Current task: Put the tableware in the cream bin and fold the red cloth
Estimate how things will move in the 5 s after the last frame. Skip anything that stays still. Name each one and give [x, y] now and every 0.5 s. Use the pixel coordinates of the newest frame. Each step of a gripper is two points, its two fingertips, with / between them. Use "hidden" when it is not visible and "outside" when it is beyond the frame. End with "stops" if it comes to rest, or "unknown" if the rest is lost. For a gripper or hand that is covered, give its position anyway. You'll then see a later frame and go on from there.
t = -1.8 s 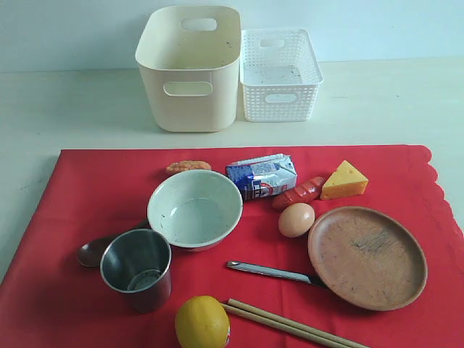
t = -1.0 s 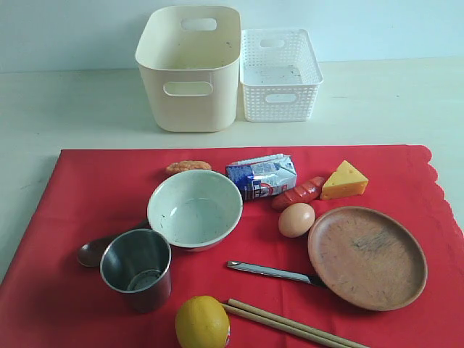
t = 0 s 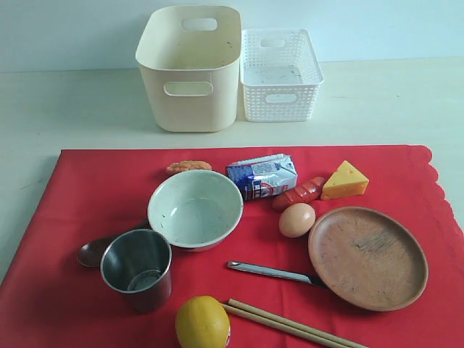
brown wooden plate: [368, 258] [368, 258] [368, 258] [368, 258] [369, 259] [372, 261] [375, 262] stops
robot's right gripper: outside [449, 161]/[449, 161] [304, 226]/[340, 224] [285, 204]/[323, 190] [269, 223]/[305, 206] [279, 231]/[315, 213] [279, 227]/[313, 211] [273, 190]/[310, 176] [268, 134]/[307, 121] [275, 76]/[313, 69] [266, 54]/[301, 49]

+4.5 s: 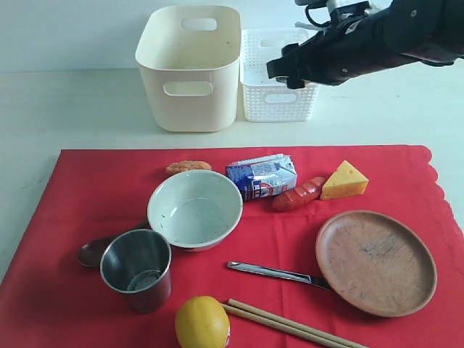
brown egg: hidden hidden hidden hidden [272, 89] [259, 74] [259, 70] hidden hidden [273, 63] [273, 63]
robot's right gripper: [275, 76]/[313, 69] [266, 54]/[301, 49] [257, 62]/[289, 57] [255, 59]/[291, 54] [252, 59]/[291, 54] [268, 59]/[285, 54] [276, 78]/[277, 78] [257, 137]/[262, 130] [242, 183]/[261, 146] [252, 208]/[267, 170] [253, 205]/[266, 173]

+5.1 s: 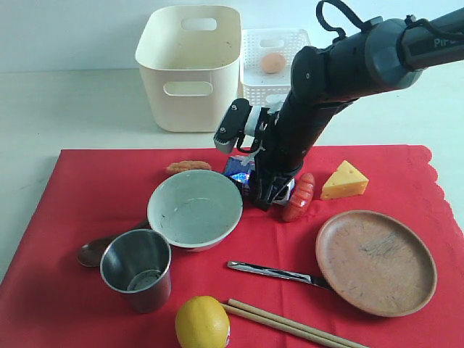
blue and white milk carton: [259, 180] [258, 178] [261, 134] [265, 76] [293, 47] [297, 44] [284, 67] [281, 78] stops
robot's right gripper: [254, 202]/[265, 175] [254, 202]/[265, 176] [242, 163]/[258, 139] [252, 92]/[278, 77] [274, 50]/[304, 41] [276, 55]/[305, 54] [274, 48]/[309, 47] [273, 27]/[312, 27] [268, 26]/[301, 20] [313, 88]/[314, 88] [346, 162]/[355, 160]

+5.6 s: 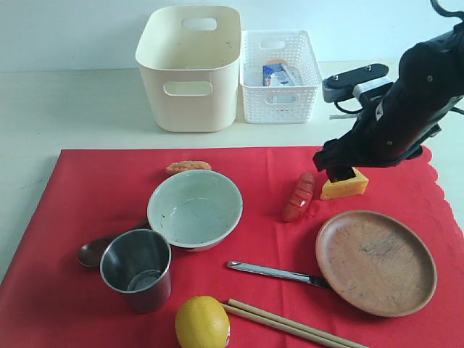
yellow cheese wedge: [344, 182] [336, 179] [332, 179] [331, 179] [331, 179] [322, 126] [300, 63] [283, 62] [275, 83] [271, 97] hidden
red sausage: [299, 197] [299, 197] [293, 196] [288, 195] stops
robot's right gripper: [329, 175]/[375, 162] [320, 189]/[362, 175] [313, 189]/[357, 180] [305, 177]/[343, 173] [311, 175]/[335, 173] [306, 132]/[330, 131] [287, 40]/[312, 41] [267, 51]/[288, 52] [258, 55]/[296, 55] [279, 39]/[305, 40] [277, 140]/[277, 140]

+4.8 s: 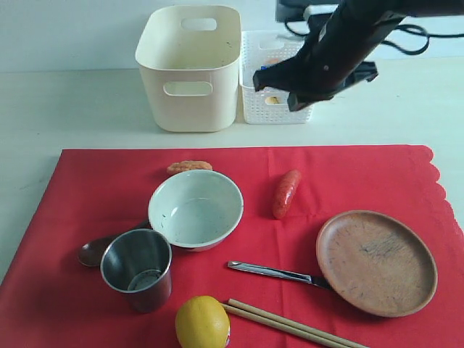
red sausage: [286, 194] [286, 194] [286, 194] [286, 195] [286, 195] [283, 168] [278, 135] [274, 88] [287, 70] [281, 74] [280, 87]
robot's right gripper: [289, 108]/[290, 108] [284, 157]/[284, 157] [272, 174]/[301, 176] [264, 186]/[296, 188] [267, 197]/[296, 198] [269, 195]/[293, 196] [259, 134]/[283, 134] [256, 89]/[280, 85] [272, 68]/[293, 66] [265, 66]/[285, 64] [254, 61]/[291, 58]

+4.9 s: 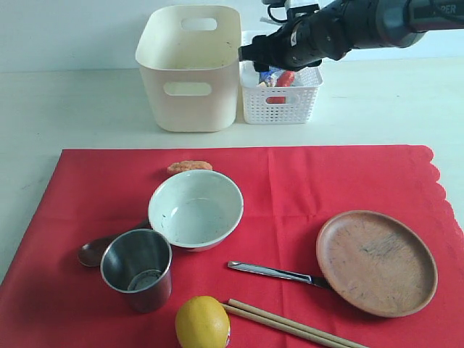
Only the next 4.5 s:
yellow lemon: [202, 324] [202, 324] [202, 324] [202, 324] [202, 324] [202, 324] [202, 324] [201, 326] [226, 261] [272, 140]
robot's right gripper: [254, 61]/[290, 58] [278, 42]/[316, 38] [324, 46]/[324, 46] [251, 112]/[252, 111] [206, 249]/[207, 248] [158, 327]/[201, 286] outside/[218, 299] outside/[215, 305] [170, 340]/[213, 295] [245, 152]/[285, 120]

